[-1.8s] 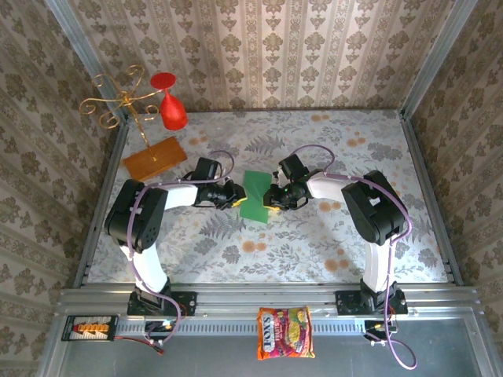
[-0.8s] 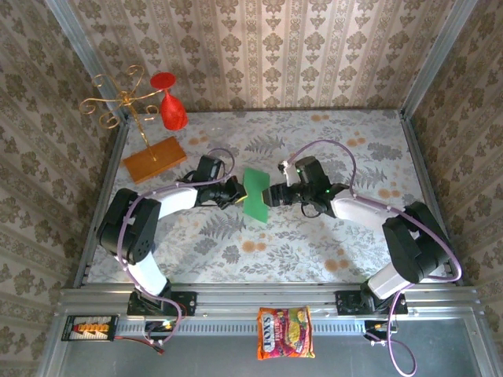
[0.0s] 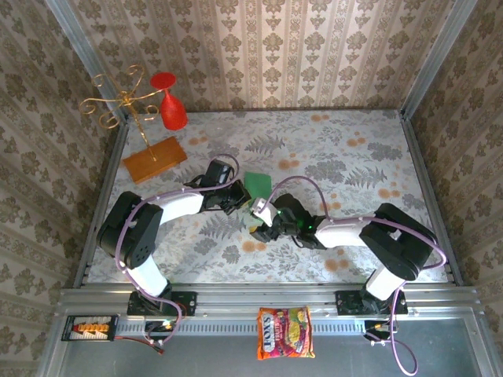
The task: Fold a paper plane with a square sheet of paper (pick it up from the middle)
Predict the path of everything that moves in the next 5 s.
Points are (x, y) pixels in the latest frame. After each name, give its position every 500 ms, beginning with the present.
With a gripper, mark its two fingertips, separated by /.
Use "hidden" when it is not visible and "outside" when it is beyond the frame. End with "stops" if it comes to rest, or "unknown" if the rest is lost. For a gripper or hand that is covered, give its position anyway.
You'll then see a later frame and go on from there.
green paper sheet: (257, 196) (257, 196) (257, 196) (256, 197) (253, 202) (253, 205) (255, 206) (259, 208) (260, 209) (261, 210) (262, 213)
robot's left gripper: (250, 199)/(250, 199) (250, 199)/(250, 199) (250, 199)/(250, 199) (246, 202)/(248, 200) (241, 192)/(246, 189) (251, 202)/(254, 200) (252, 201)/(255, 200) (254, 203)/(256, 202) stops
robot's right gripper: (252, 226)/(261, 211) (257, 216)/(263, 207) (256, 215)/(260, 208) (255, 214)/(257, 212) (255, 223)/(256, 222) (262, 224)/(262, 223) (264, 215)/(265, 215) (270, 216)/(271, 215) (270, 216)/(271, 215) (270, 217)/(271, 217) (270, 221)/(271, 221)

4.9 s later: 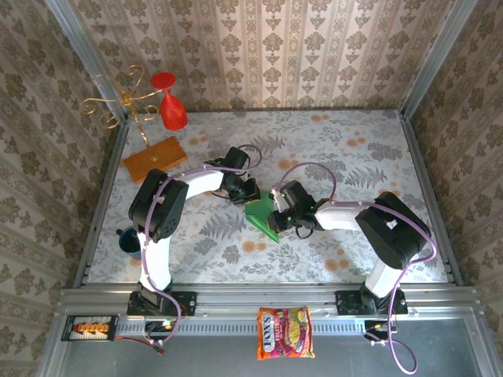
robot's left gripper: (256, 200)/(258, 199) (256, 200)/(258, 199) (256, 200)/(258, 199) (256, 201)/(258, 200) (256, 197)/(259, 196) (244, 195)/(248, 192) (255, 206)/(255, 206) (257, 212)/(257, 211) (256, 215)/(256, 214) stops

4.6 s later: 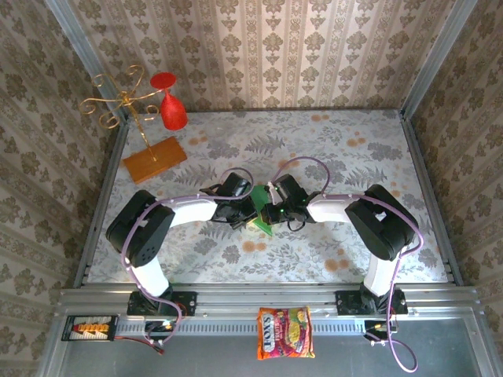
robot's right gripper: (265, 215)/(266, 215) (262, 214)/(269, 213) (270, 211)/(277, 210) (264, 218)/(266, 218) (264, 222)/(265, 222) (265, 223)/(266, 223) (265, 225)/(266, 225) (271, 226)/(273, 226) (274, 230)/(275, 230) (275, 231)/(276, 230) (280, 233)/(281, 233)

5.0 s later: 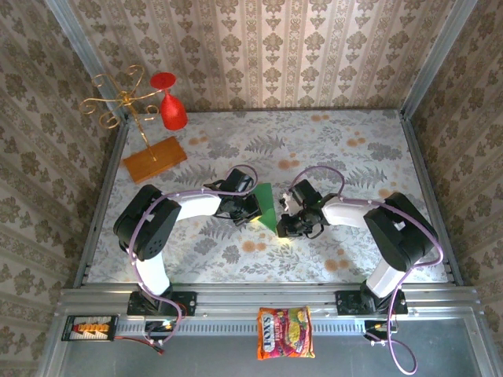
robot's left gripper: (258, 216)/(259, 216) (258, 216)/(259, 216) (258, 216)/(259, 216) (258, 215)/(260, 214) (265, 215)/(265, 215) (265, 218)/(265, 218) (264, 218)/(264, 218) (248, 209)/(248, 209) (228, 198)/(230, 197) (216, 201)/(231, 194) (222, 206)/(240, 197)
robot's right gripper: (280, 233)/(281, 233) (274, 220)/(276, 220) (270, 224)/(271, 224) (271, 225)/(272, 225) (271, 225)/(272, 225) (272, 226)/(272, 226) (272, 226)/(273, 226) (273, 226)/(273, 226) (270, 222)/(273, 222) (275, 202)/(288, 202) (267, 213)/(274, 214)

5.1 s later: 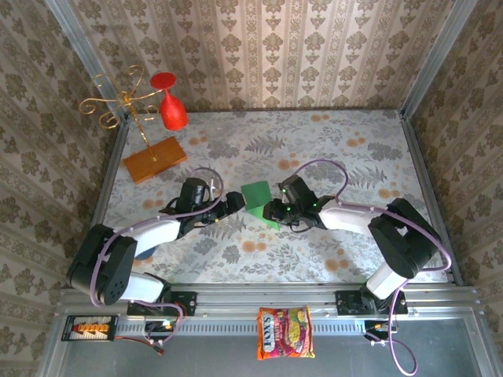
robot's left gripper: (226, 210)/(244, 201) (236, 212)/(248, 203) (241, 209)/(249, 202) (245, 211)/(250, 207) (248, 211)/(251, 207) (247, 208)/(251, 204) (247, 212)/(251, 208) (248, 212)/(252, 208) (249, 212)/(252, 208) (249, 207)/(253, 203) (253, 202)/(257, 199)

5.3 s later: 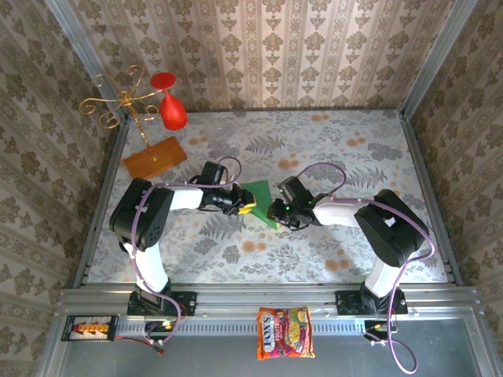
robot's right gripper: (271, 214)/(276, 216) (269, 213)/(276, 215) (270, 203)/(281, 202) (262, 214)/(271, 209) (263, 215)/(270, 210) stops

